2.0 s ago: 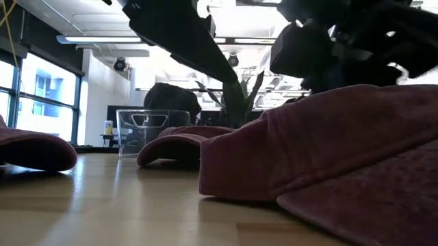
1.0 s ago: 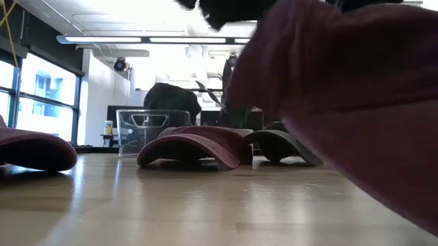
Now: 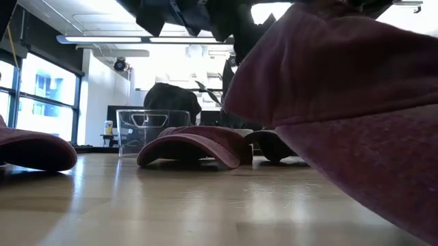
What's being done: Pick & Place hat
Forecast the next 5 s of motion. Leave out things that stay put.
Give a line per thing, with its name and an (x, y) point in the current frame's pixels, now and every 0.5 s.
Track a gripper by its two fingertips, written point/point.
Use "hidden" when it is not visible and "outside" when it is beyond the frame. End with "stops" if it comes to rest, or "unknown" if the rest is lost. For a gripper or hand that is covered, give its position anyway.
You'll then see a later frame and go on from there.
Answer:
maroon baseball cap: (359, 103) (363, 92) (355, 100) (349, 100) (347, 76) (334, 61) (339, 71) (349, 86) (356, 94) (356, 99) (355, 99)
robot's right gripper: outside/(345, 6) outside (391, 8)/(354, 43) outside outside outside outside outside outside outside outside

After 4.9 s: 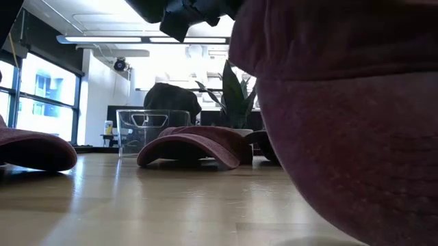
maroon baseball cap: (356, 99) (353, 99) (351, 98) (351, 82) (334, 57) (321, 55) (331, 63) (329, 91) (325, 113) (324, 117) (327, 119)
robot's left gripper: outside outside outside outside outside outside outside outside outside (216, 4)/outside (215, 5)/outside
robot's right gripper: outside outside outside outside outside outside/(326, 1) (325, 30)/(325, 30) (320, 54)/(320, 54) (315, 86)/(314, 85) (317, 86)/(316, 84) (319, 78)/(318, 68)

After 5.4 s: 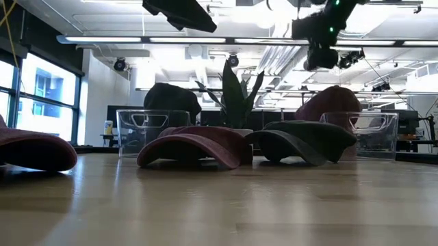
dark green baseball cap: (301, 141) (301, 141) (301, 141) (301, 141) (301, 141) (297, 135) (290, 120) (287, 75) (284, 71) (280, 67) (276, 61)
maroon baseball cap: (196, 146) (196, 146) (196, 146) (197, 146) (197, 146) (189, 146) (167, 147) (159, 147) stops
robot's left gripper: (215, 6)/outside (187, 30)/(182, 22) (111, 37)/(102, 29) (117, 52)/(110, 45) (123, 54)/(116, 46) (126, 48)/(119, 40) (133, 29)/(126, 18) outside outside (265, 61)/(262, 30) (277, 9)/outside
robot's right gripper: (307, 68)/(308, 57) (292, 43)/(290, 47) (291, 116)/(286, 110) (268, 128)/(275, 115) (265, 137)/(270, 123) (270, 126)/(272, 122) (278, 94)/(277, 93) (302, 44)/(302, 42) (298, 69)/(298, 67) (291, 53)/(290, 51) (290, 48)/(289, 47)

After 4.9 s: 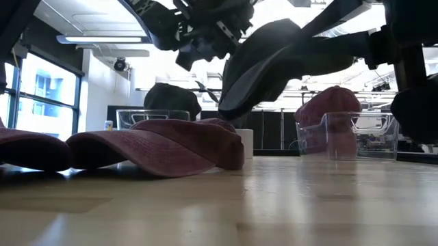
dark green baseball cap: (277, 64) (268, 45) (260, 29) (267, 83) (262, 116) (254, 129) (252, 132) (251, 134) (251, 135) (251, 135) (247, 135)
maroon baseball cap: (159, 147) (159, 147) (159, 147) (158, 147) (152, 147) (146, 147) (146, 147) (145, 146) (145, 146) (145, 146) (140, 146)
robot's left gripper: (276, 13)/outside outside outside outside outside outside outside (212, 12)/(212, 12) (216, 30)/(216, 30) (197, 19)/(197, 19) (202, 24)/(202, 24)
robot's right gripper: (290, 48)/(289, 47) (291, 48)/(290, 45) (297, 43)/(297, 40) (295, 50)/(294, 46) (269, 97)/(265, 82) (267, 100)/(260, 58) (266, 98)/(266, 96) (302, 42)/(302, 41) (282, 65)/(282, 64) (274, 96)/(275, 110) (264, 120)/(260, 139)

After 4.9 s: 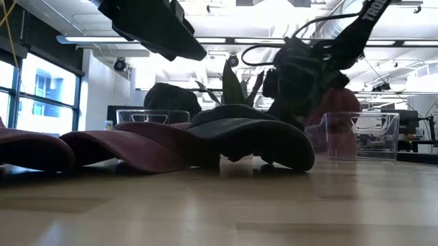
dark green baseball cap: (250, 135) (246, 118) (260, 95) (270, 96) (261, 94) (252, 92) (259, 70) (202, 58) (252, 63) (301, 111) (302, 128)
maroon baseball cap: (144, 146) (133, 146) stops
robot's left gripper: (202, 24)/(202, 24) (184, 7)/(184, 7) outside outside (262, 28)/(253, 2) (254, 16)/(253, 14) outside outside (265, 1)/(265, 1) (272, 68)/(272, 68) (262, 48)/(224, 22)
robot's right gripper: (264, 117)/(262, 139) (271, 110)/(270, 111) (287, 29)/(287, 29) (291, 45)/(291, 44) (291, 41)/(291, 39) (292, 34)/(291, 30) outside outside outside outside/(363, 18) (369, 42)/(326, 71)

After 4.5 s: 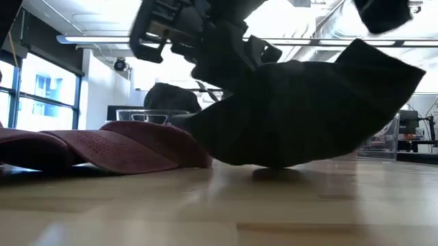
dark green baseball cap: (301, 111) (302, 128) (304, 145) (306, 155) (309, 151) (310, 150) (305, 153) (301, 155) (298, 154) (284, 138) (268, 103)
robot's left gripper: (272, 68)/(272, 68) (262, 48)/(224, 22) (228, 99)/(210, 91) (176, 90)/(160, 82) (289, 101)/(276, 104) (255, 146)/(230, 147) (212, 101)/(188, 90) (262, 111)/(245, 104) (207, 154)/(199, 153) (212, 86)/(211, 86) (240, 3)/(240, 3)
robot's right gripper: outside/(363, 18) (369, 42)/(326, 71) (328, 70)/(302, 87) (363, 158)/(359, 157) (381, 150)/(381, 150) (382, 159)/(381, 159) (393, 180)/(393, 180) (371, 157)/(371, 156) (355, 146)/(352, 145) (365, 105)/(332, 100) (333, 142)/(304, 119)

